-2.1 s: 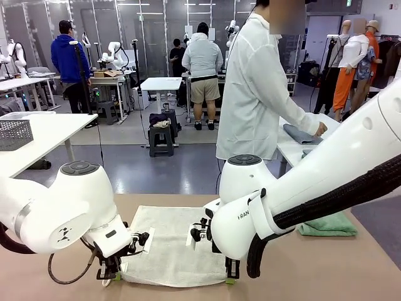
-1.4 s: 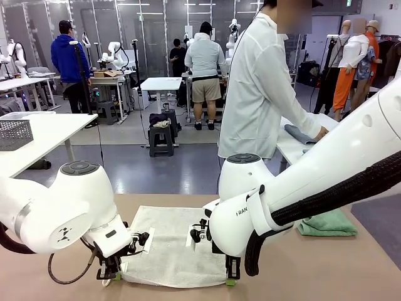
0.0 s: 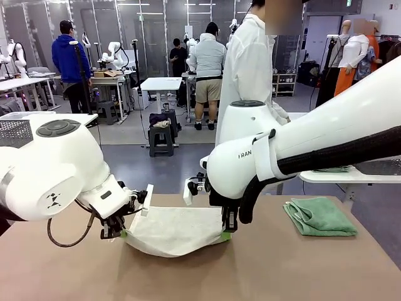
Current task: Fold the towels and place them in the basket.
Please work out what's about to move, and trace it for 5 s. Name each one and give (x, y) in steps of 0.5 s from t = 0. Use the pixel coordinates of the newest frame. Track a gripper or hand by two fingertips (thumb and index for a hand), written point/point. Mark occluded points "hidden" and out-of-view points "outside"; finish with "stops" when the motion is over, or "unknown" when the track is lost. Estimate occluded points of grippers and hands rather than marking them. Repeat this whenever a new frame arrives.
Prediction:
white towel: (175, 231) (175, 231) (175, 231) (177, 226) (178, 223) (180, 218) (181, 216) stops
gray towel: hidden hidden (291, 118) (296, 128) (296, 131) (296, 132) hidden hidden hidden hidden hidden
hand on the right: outside outside (286, 103)/(289, 106) outside (296, 126)/(304, 126) (290, 129)/(299, 130) outside outside outside outside outside
robot's left gripper: (124, 233)/(125, 231) (125, 234)/(125, 232) (124, 235)/(125, 233) (127, 221)/(128, 219) (137, 204)/(138, 202) (143, 194)/(143, 193) (146, 191)/(146, 190) (148, 191)/(147, 190) (146, 195)/(146, 193) (147, 196)/(147, 193) (145, 191)/(143, 179)
robot's right gripper: (226, 236)/(226, 238) (226, 235)/(226, 237) (226, 235)/(227, 236) (229, 215)/(229, 216) (223, 204)/(223, 205) (223, 196)/(223, 197) (225, 191)/(225, 192) (224, 191)/(224, 192) (225, 198)/(225, 199) (225, 198)/(224, 202) (224, 185)/(222, 195)

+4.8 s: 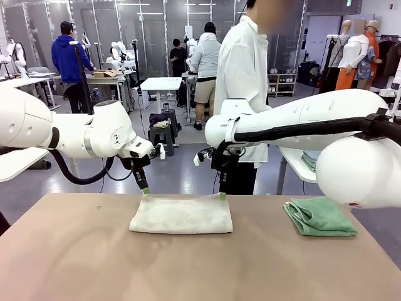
gray towel: hidden (303, 135) (326, 136) (328, 152) stops
dark plastic basket: hidden (374, 152) (374, 152) (374, 152) (374, 152) (374, 152) (374, 152) (373, 151) (366, 148) hidden hidden
hand on the left: outside (303, 130)/(301, 134) (342, 130)/(338, 135) (347, 152)/(343, 157) (345, 156)/(348, 164) (290, 166)/(287, 172) outside outside outside outside (326, 163)/(323, 168)
robot's left gripper: (148, 193)/(146, 184) (141, 188)/(140, 178) (123, 185)/(127, 168) (109, 186)/(116, 170) (98, 185)/(108, 172) (101, 184)/(109, 171) stops
robot's right gripper: (224, 191)/(222, 200) (224, 181)/(221, 192) (229, 185)/(215, 196) (229, 188)/(215, 198) (228, 192)/(211, 200) (237, 202)/(212, 204) (239, 205)/(214, 206) (239, 206)/(214, 206) (242, 211)/(218, 211) (240, 213)/(216, 211) (237, 216)/(217, 215)

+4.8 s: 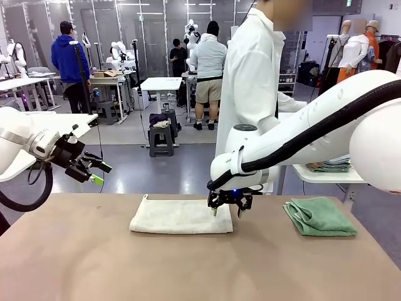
white towel: (182, 216) (182, 216) (182, 217) (183, 217) (188, 217) (198, 217) (202, 217) (193, 216) (184, 216) (182, 216) (181, 216)
stack of gray and green towels: (328, 161) (329, 161) (329, 157) (328, 152) (328, 150) hidden hidden hidden hidden hidden hidden
hand on the left: (323, 162)/(320, 167) (331, 164)/(328, 171) (329, 162)/(326, 168) (325, 159)/(321, 164) outside outside (336, 82)/(338, 87) outside outside outside outside
robot's right gripper: (237, 216)/(217, 214) (234, 218)/(217, 217) (231, 219)/(218, 218) (224, 218)/(223, 218) (224, 218)/(223, 218) (243, 216)/(241, 216) (238, 206)/(236, 206) (208, 198)/(206, 198) (185, 199)/(184, 199) (178, 202)/(176, 202) (179, 202)/(166, 201)

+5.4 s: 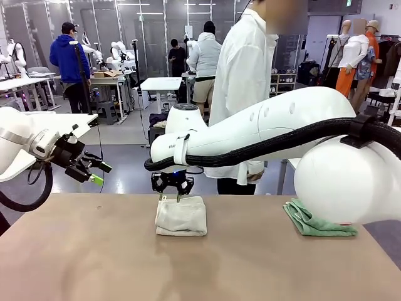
hand on the left: (263, 172)/(257, 179) (262, 171)/(256, 177) (262, 170)/(256, 175) (261, 169)/(256, 174) outside outside outside outside outside (187, 165)/(184, 170) (177, 168)/(174, 174)
robot's right gripper: (181, 200)/(159, 197) (199, 204)/(175, 203) (221, 212)/(198, 209) (221, 212)/(197, 209) (221, 213)/(197, 209) (220, 213)/(197, 210) (216, 214)/(194, 209) (216, 216)/(194, 211) (208, 217)/(194, 214) (199, 217)/(195, 215) (198, 217)/(196, 216)

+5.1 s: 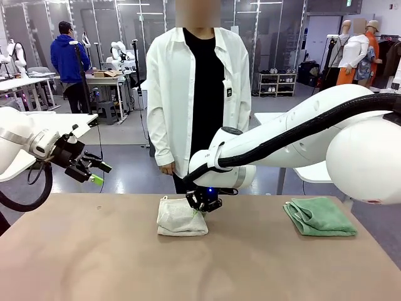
white towel: (182, 218) (182, 218) (198, 216) (257, 201) (276, 198) (296, 195) (309, 195) (312, 199) (315, 203) (318, 207) (319, 209)
hand on the left: (174, 169)/(171, 175) (166, 174)/(163, 181) (176, 174)/(172, 180) (187, 175)/(183, 181) (199, 175)/(196, 181) (212, 175)/(209, 181) (218, 176)/(215, 182) (214, 179)/(211, 185) (211, 182)/(207, 187) (201, 184)/(197, 190) (197, 186)/(193, 191)
hand on the right: outside outside outside outside outside outside (276, 178)/(275, 182) (275, 176)/(273, 181) (274, 175)/(272, 179) (267, 178)/(265, 182) (264, 180)/(262, 184)
robot's right gripper: (198, 217)/(196, 216) (198, 216)/(196, 216) (212, 206)/(210, 206) (257, 182)/(255, 182) (295, 176)/(292, 176) (307, 174)/(304, 174) (307, 174)/(305, 174) (311, 176)/(308, 176) (318, 188)/(316, 188) (330, 201)/(323, 200) (336, 195)/(319, 192)

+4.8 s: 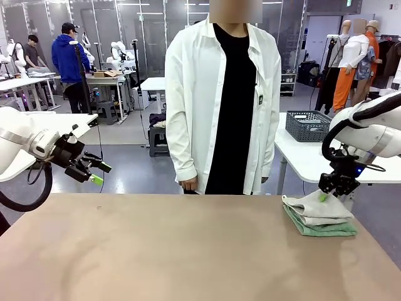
white towel: (318, 208) (320, 209) (320, 209) (320, 209) (320, 209) (320, 209) (316, 205) (300, 177) (300, 131) (312, 105) (313, 121)
green towel: (320, 218) (320, 218) (320, 218) (320, 218) (320, 218) (320, 218) (317, 213) (304, 184) (301, 137) (311, 114) (311, 127)
hand on the left: (197, 185)/(194, 191) (195, 186)/(192, 192) (200, 187)/(197, 193) (206, 185)/(203, 191) (214, 181)/(212, 187) (213, 179)/(210, 185) (203, 186)/(200, 191) outside outside (251, 179)/(245, 185) (254, 171)/(249, 177)
hand on the right: (264, 179)/(262, 183) (263, 180)/(261, 184) (268, 180)/(266, 184) (272, 180)/(270, 184) (279, 181)/(277, 185) (292, 175)/(294, 180) (322, 196)/(339, 201) (300, 165)/(311, 164) (298, 123)/(304, 121) (306, 101)/(310, 103) (306, 120)/(312, 119)
robot's right gripper: (332, 200)/(319, 197) (346, 181)/(326, 179) (384, 123)/(355, 120) (396, 105)/(361, 104) (397, 102)/(363, 100) stops

